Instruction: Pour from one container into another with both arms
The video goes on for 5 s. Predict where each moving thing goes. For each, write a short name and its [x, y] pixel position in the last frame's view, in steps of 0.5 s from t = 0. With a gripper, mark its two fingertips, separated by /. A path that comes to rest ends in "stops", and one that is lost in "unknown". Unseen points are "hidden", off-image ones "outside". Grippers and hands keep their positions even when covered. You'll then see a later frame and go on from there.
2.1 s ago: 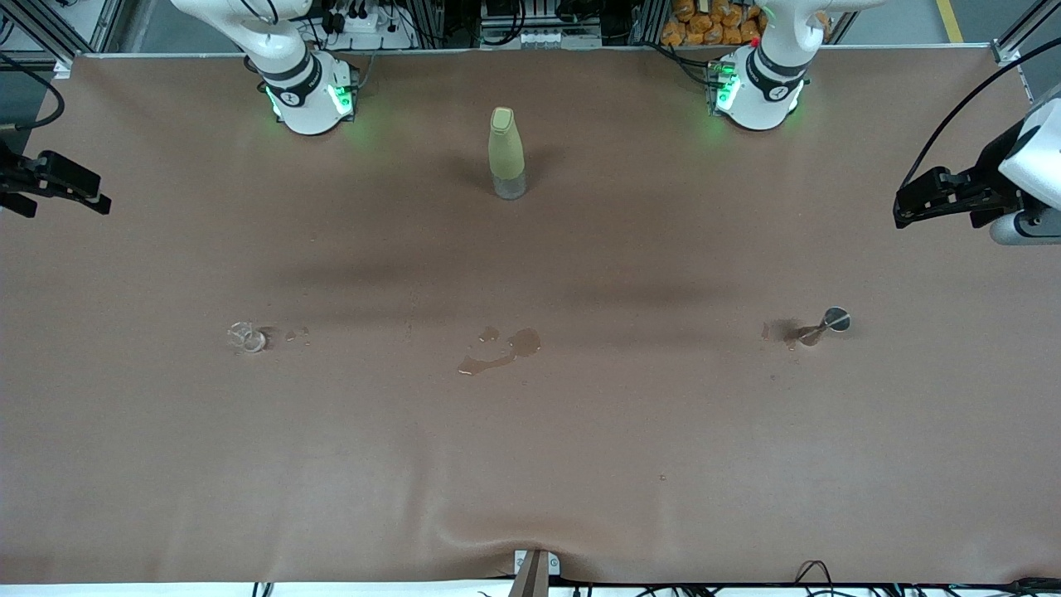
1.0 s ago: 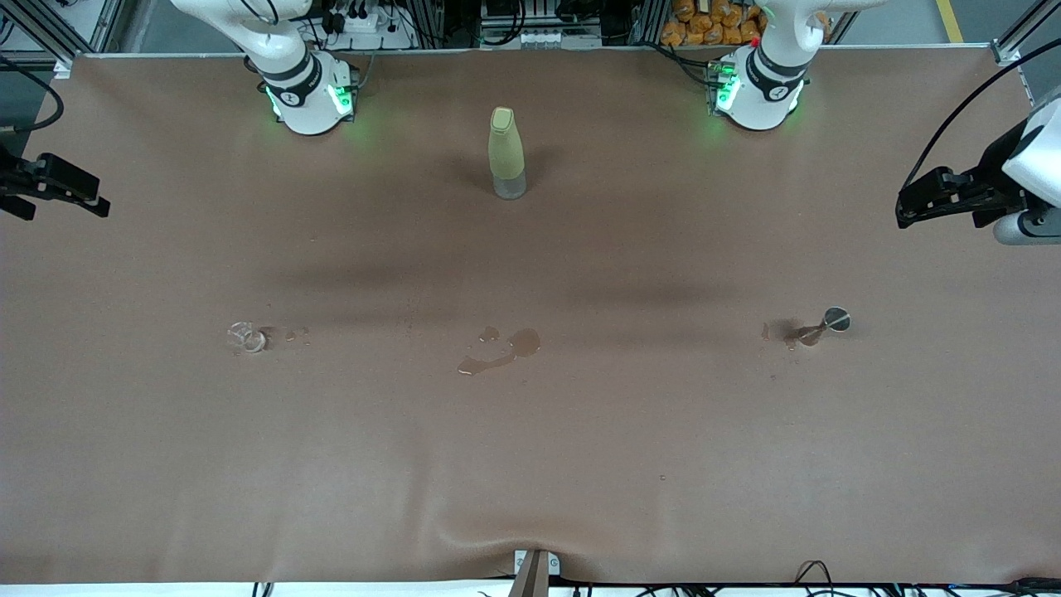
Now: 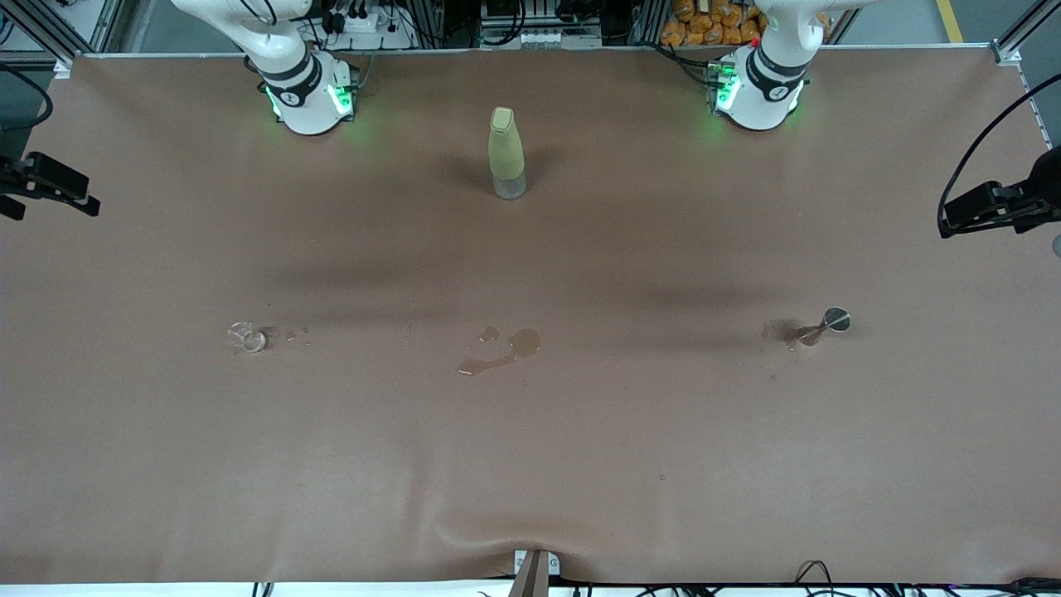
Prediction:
robot's left gripper: [944, 233]/[1011, 228] [966, 246]/[1025, 256] [972, 267]/[1013, 291] [957, 270]/[977, 312] [913, 269]/[921, 316] [919, 257]/[921, 307] [900, 266]/[901, 314] [870, 278]/[872, 323] [854, 298]/[861, 342] [838, 309]/[842, 345] [828, 315]/[832, 349]
robot's right gripper: [25, 214]/[95, 210] [3, 213]/[74, 206] outside/[54, 200] outside/[20, 184] outside outside [7, 281]/[24, 225] [69, 314]/[82, 263] [119, 339]/[130, 291] [154, 353]/[166, 308] [181, 358]/[194, 316]

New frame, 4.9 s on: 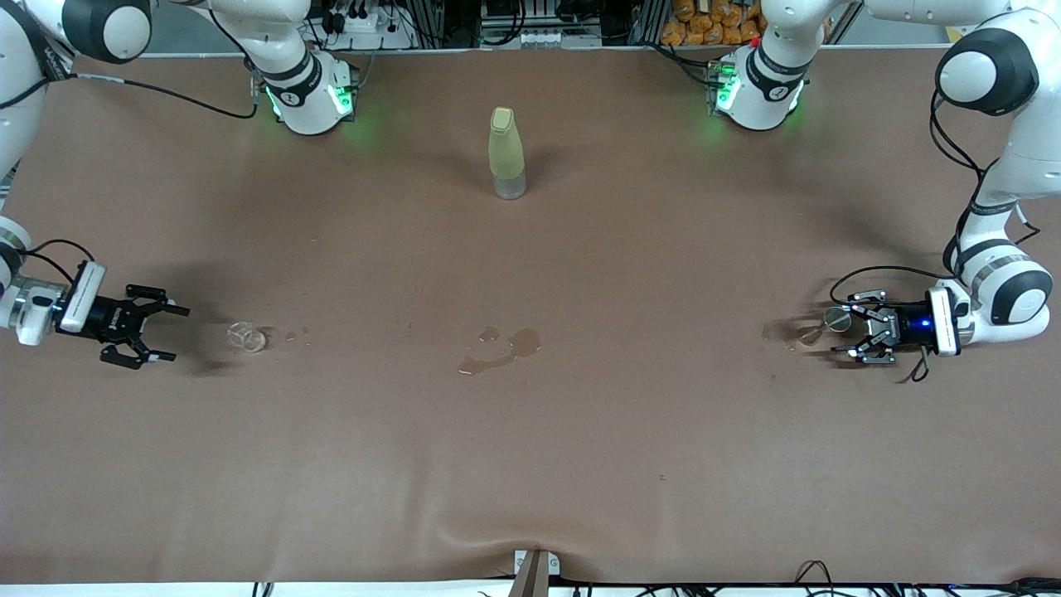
metal jigger: [824, 327] [824, 327] [824, 327] [824, 329] [825, 333] [813, 335] [763, 345] [713, 355] [670, 359] [637, 356] [623, 355]
robot's left gripper: [830, 313]/[834, 348] [822, 320]/[826, 348] [820, 320]/[823, 347] [819, 323]/[821, 344] [819, 329]/[821, 339] [812, 330]/[813, 340] [767, 338]/[766, 349] [718, 349]/[717, 360] [662, 356]/[661, 367] [631, 351]/[630, 362] [619, 347]/[618, 358]
robot's right gripper: [176, 357]/[189, 315] [196, 360]/[209, 319] [216, 351]/[228, 311] [228, 346]/[239, 306] [224, 350]/[238, 311] [227, 356]/[243, 317] [246, 362]/[262, 323] [255, 367]/[271, 328] [265, 366]/[277, 335] [279, 355]/[282, 348] [293, 345]/[295, 337]

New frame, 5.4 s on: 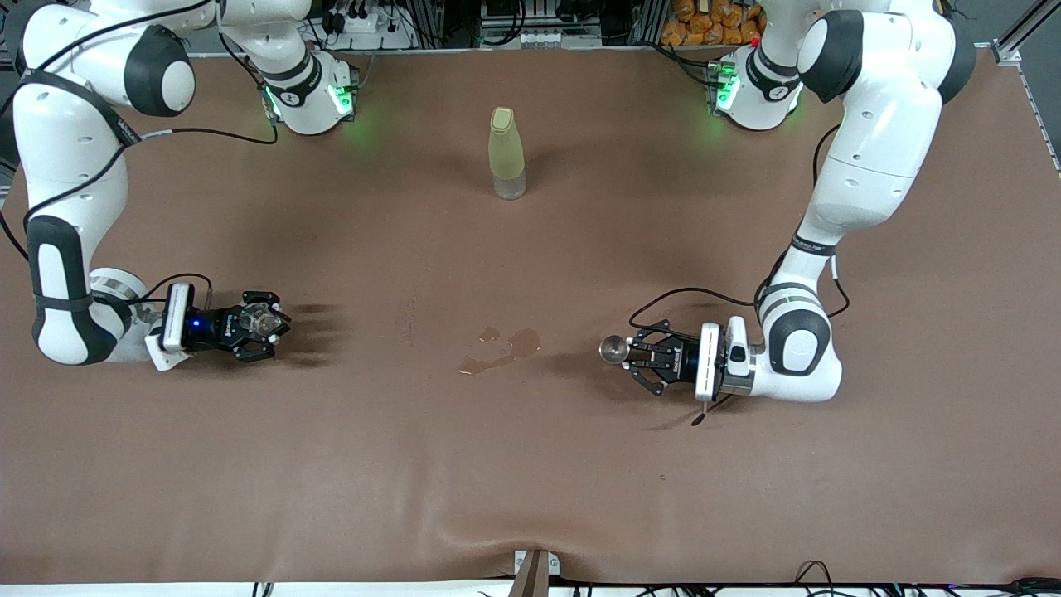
small clear glass cup: [260, 322] [261, 308] [262, 294] [312, 285] [363, 277] [409, 270] [435, 268] [446, 274] [450, 283] stops
metal jigger: [612, 353] [606, 357] [600, 360] [569, 353] [538, 346] [507, 338] [480, 329] [467, 324] stops
robot's left gripper: [609, 346]/[608, 357] [599, 356]/[599, 367] [596, 356]/[595, 367] [592, 357]/[591, 368] [560, 350]/[559, 361] [509, 342]/[509, 352] [480, 331]/[480, 341] [468, 328]/[469, 338] [464, 325]/[465, 335] stops
robot's right gripper: [296, 326]/[297, 318] [287, 308]/[287, 299] [306, 295]/[306, 285] [355, 291]/[355, 281] [410, 283]/[410, 273] [461, 275]/[461, 265] [491, 272]/[491, 262] [492, 277]/[492, 267] [493, 293]/[494, 283] [493, 294]/[494, 285] [493, 284]/[494, 275]

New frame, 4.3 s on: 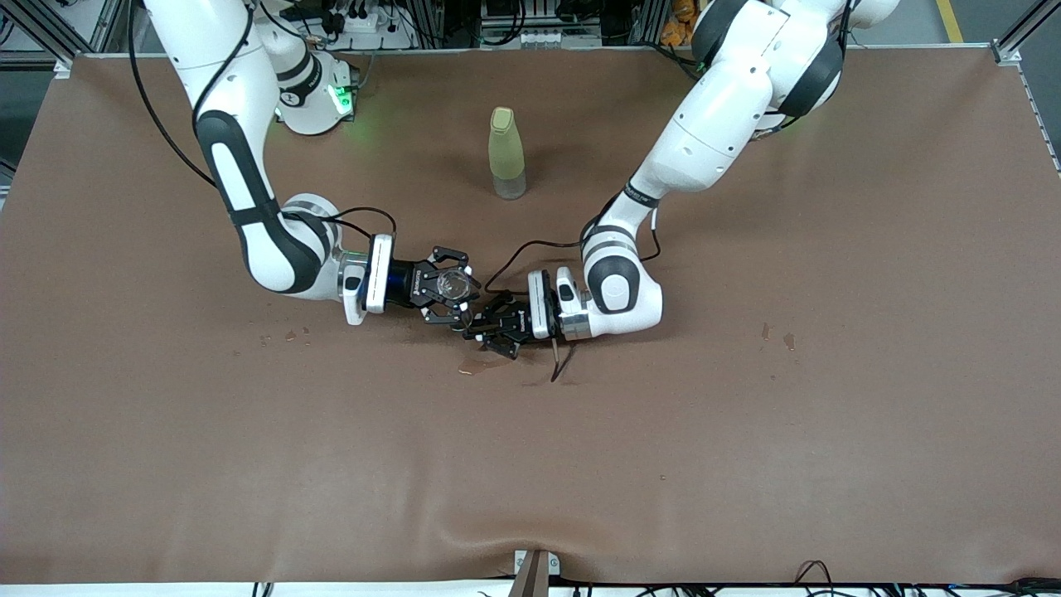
robot's right gripper: [493, 295]/[494, 286] [493, 288]/[493, 279] [493, 282]/[494, 273] [492, 279]/[493, 269] [489, 271]/[490, 262] [490, 268]/[490, 260] [492, 265]/[492, 257] stops

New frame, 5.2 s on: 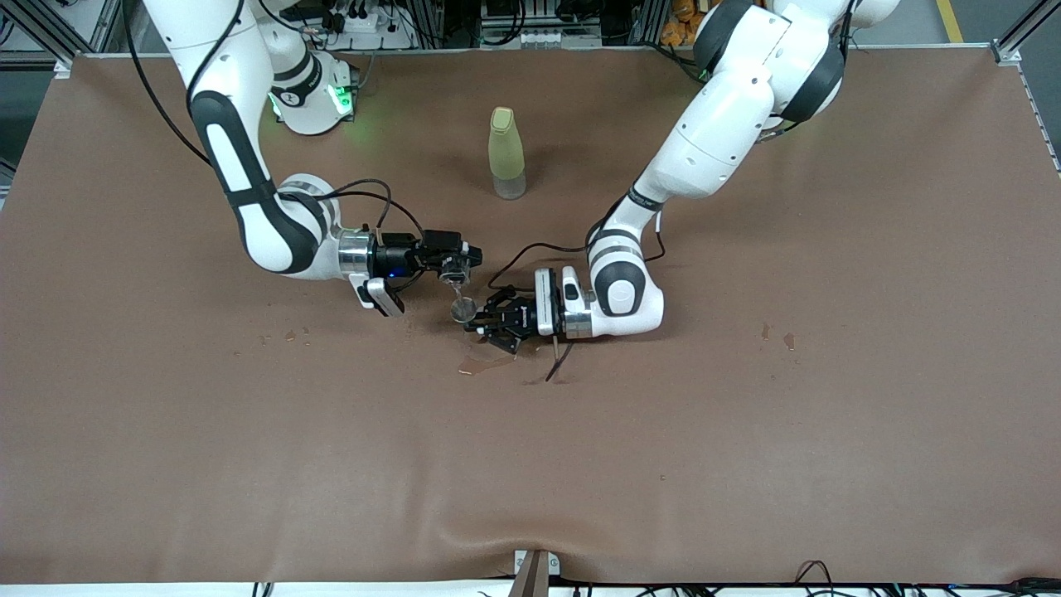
small clear glass cup: [456, 267] [456, 267] [456, 267] [457, 267] [456, 268] [415, 274] [353, 282] [269, 285] [222, 288] [213, 295] [235, 303]
metal jigger: [466, 317] [466, 315] [467, 315] [469, 313] [467, 310] [491, 323] [531, 346] [602, 352] [707, 341] [779, 331] [802, 330]
robot's left gripper: [463, 318]/[463, 327] [461, 314]/[461, 323] [464, 315]/[464, 324] [465, 312]/[465, 322] [462, 308]/[462, 317] [468, 315]/[468, 325] [513, 351]/[514, 361] [600, 352]/[601, 362] [707, 341]/[708, 351] [774, 329]/[775, 339] [796, 326]/[798, 336]
robot's right gripper: [495, 257]/[494, 253] [495, 256]/[494, 253] [495, 256]/[494, 253] [495, 254]/[494, 253] [496, 255]/[494, 253] [487, 265]/[486, 258] [417, 282]/[416, 272] [310, 288]/[310, 278] [245, 292]/[247, 282] [252, 307]/[253, 298] [272, 310]/[273, 302]

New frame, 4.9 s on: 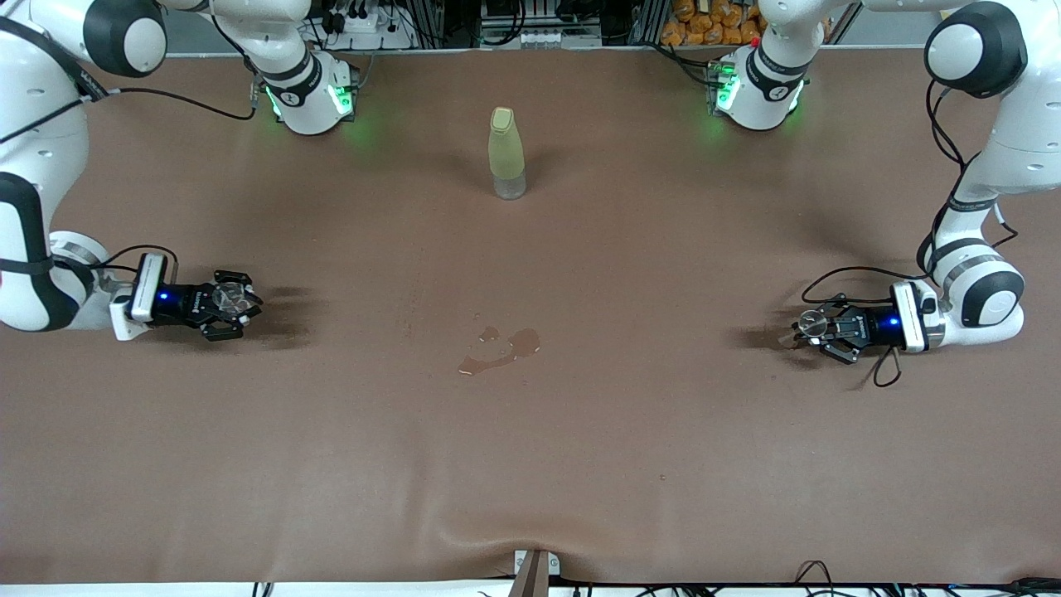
small clear glass cup: [230, 302] [251, 307] [259, 312] [267, 316] stops
robot's left gripper: [794, 327]/[796, 338] [795, 326]/[796, 336] [791, 322]/[793, 332] [791, 322]/[792, 332] [790, 322]/[792, 332] [790, 322]/[791, 332] [786, 321]/[788, 331] [785, 320]/[787, 333] [785, 313]/[787, 335] [795, 304]/[800, 348] [823, 311]/[826, 355]
robot's right gripper: [268, 310]/[270, 302] [285, 312]/[285, 305] [292, 322]/[293, 314] [300, 324]/[301, 316] [301, 328]/[302, 316] [294, 340]/[297, 304] [268, 345]/[274, 304] [216, 340]/[219, 296] [146, 325]/[155, 279] [72, 289]/[99, 248] [24, 243]/[71, 212]

